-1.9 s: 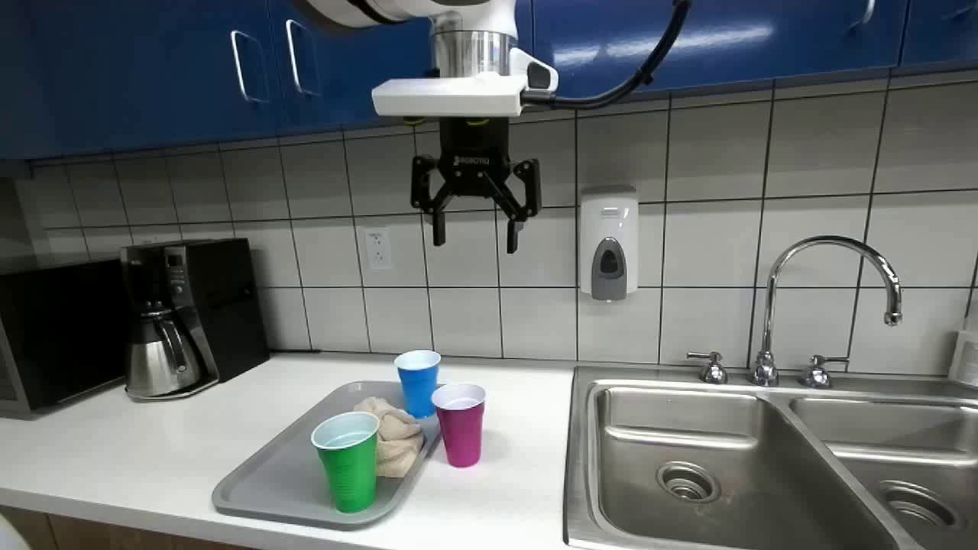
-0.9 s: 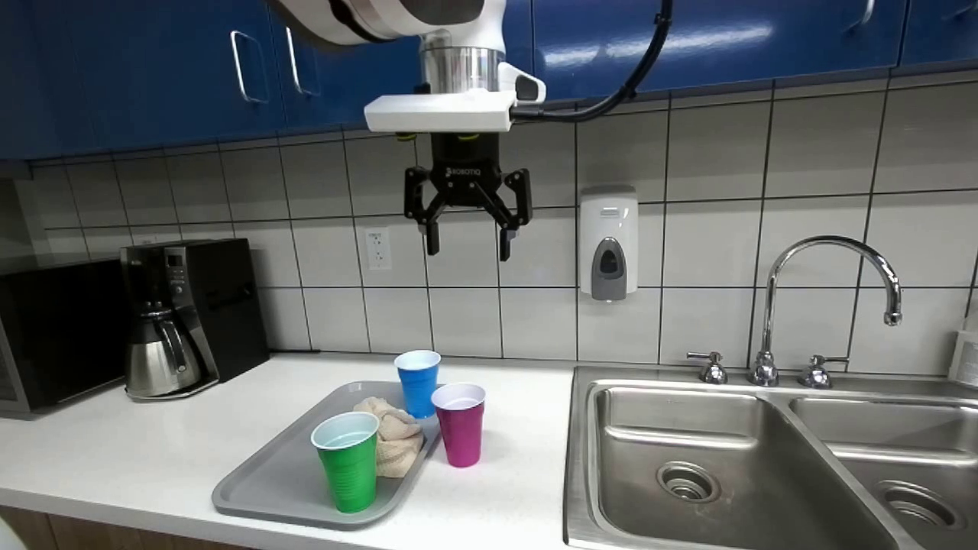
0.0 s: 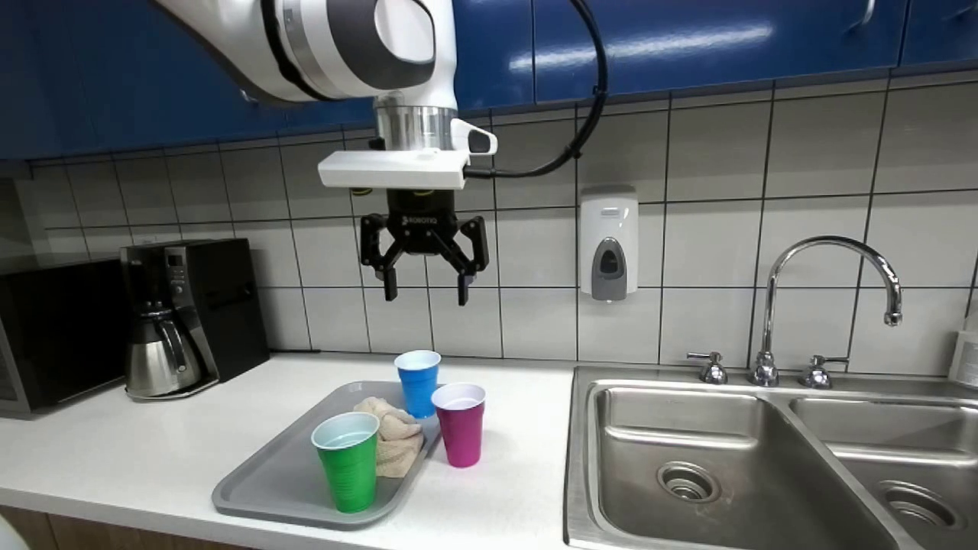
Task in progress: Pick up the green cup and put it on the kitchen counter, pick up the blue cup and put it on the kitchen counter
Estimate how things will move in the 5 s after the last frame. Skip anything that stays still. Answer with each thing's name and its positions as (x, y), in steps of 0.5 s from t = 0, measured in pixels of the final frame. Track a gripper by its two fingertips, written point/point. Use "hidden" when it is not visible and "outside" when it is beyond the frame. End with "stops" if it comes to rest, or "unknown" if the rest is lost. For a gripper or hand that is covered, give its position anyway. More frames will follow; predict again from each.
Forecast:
green cup: (348, 461) (348, 461) (348, 461) (348, 461) (348, 461) (348, 461) (348, 461) (349, 462) (351, 464) (357, 458) (364, 434)
gripper: (464, 302)/(397, 300) (450, 331)/(381, 330) (432, 354)/(363, 355) (422, 378)/(356, 382) (421, 404)/(357, 411) (415, 419)/(353, 429) (410, 429)/(349, 439) (397, 441)/(365, 447) (383, 444)/(379, 444) (383, 437)/(379, 437) (388, 411)/(385, 411)

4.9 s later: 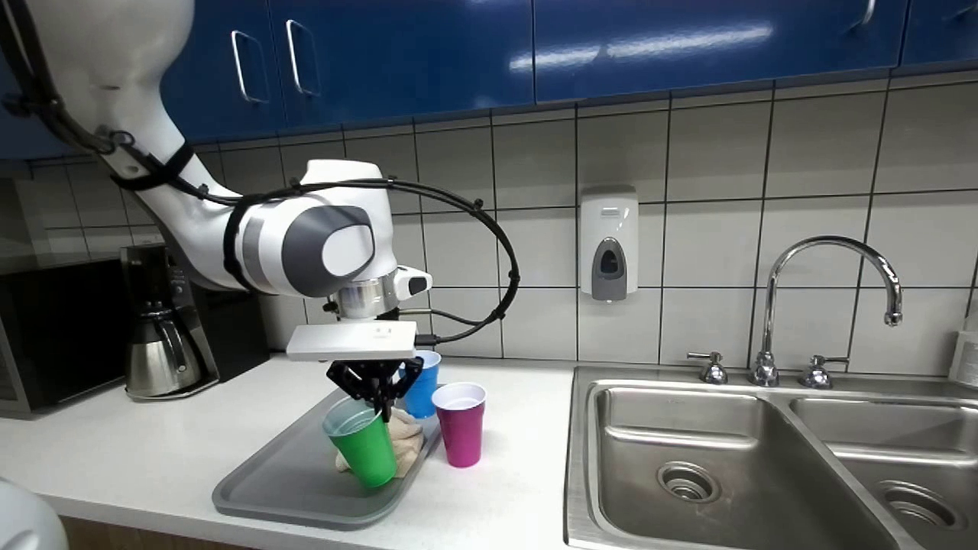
green cup: (361, 442) (375, 414) (402, 408) (416, 423) (423, 449) (430, 466) (434, 469) (439, 472) stops
gripper: (386, 419)/(383, 419) (398, 391)/(395, 392) (427, 387)/(423, 388) (443, 404)/(439, 404) (451, 430)/(447, 430) (457, 446)/(454, 446) (474, 453)/(447, 450) (494, 443)/(434, 437) (502, 422)/(441, 417) (502, 392)/(443, 390) (494, 366)/(438, 367)

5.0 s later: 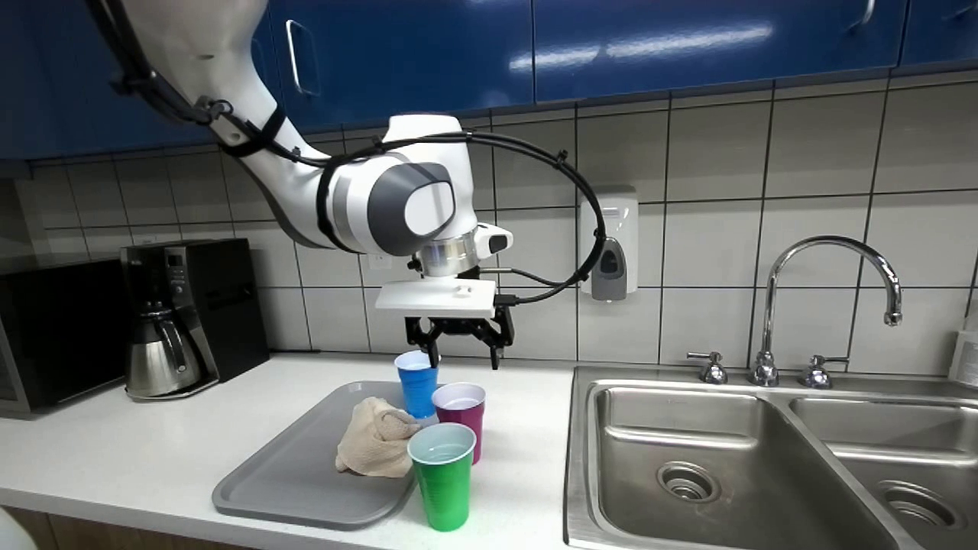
blue cup: (419, 382) (419, 382) (419, 382) (419, 382) (419, 382) (419, 382) (419, 382) (419, 382) (421, 380) (425, 377) (430, 365)
gripper: (494, 366)/(438, 367) (486, 361)/(434, 362) (476, 356)/(428, 358) (469, 351)/(423, 354) (467, 347)/(424, 351) (462, 354)/(419, 356) (464, 368)/(421, 370) (465, 372)/(427, 375) (453, 373)/(439, 374) (446, 369)/(445, 370) (450, 353)/(448, 353)

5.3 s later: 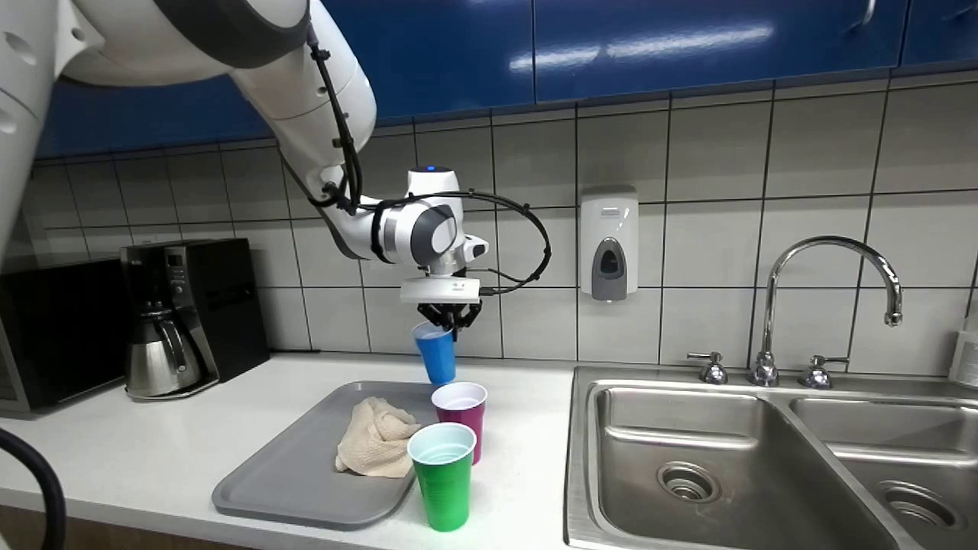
blue cup: (436, 351) (461, 347) (487, 352) (501, 362) (509, 375) (516, 387) stops
gripper: (456, 340)/(454, 340) (482, 335)/(480, 335) (509, 339)/(507, 339) (526, 356)/(524, 355) (535, 373)/(533, 373) (544, 382)/(531, 381) (561, 377)/(523, 374) (568, 368)/(524, 365) (567, 348)/(523, 346) (552, 340)/(505, 338) (526, 324)/(476, 321)

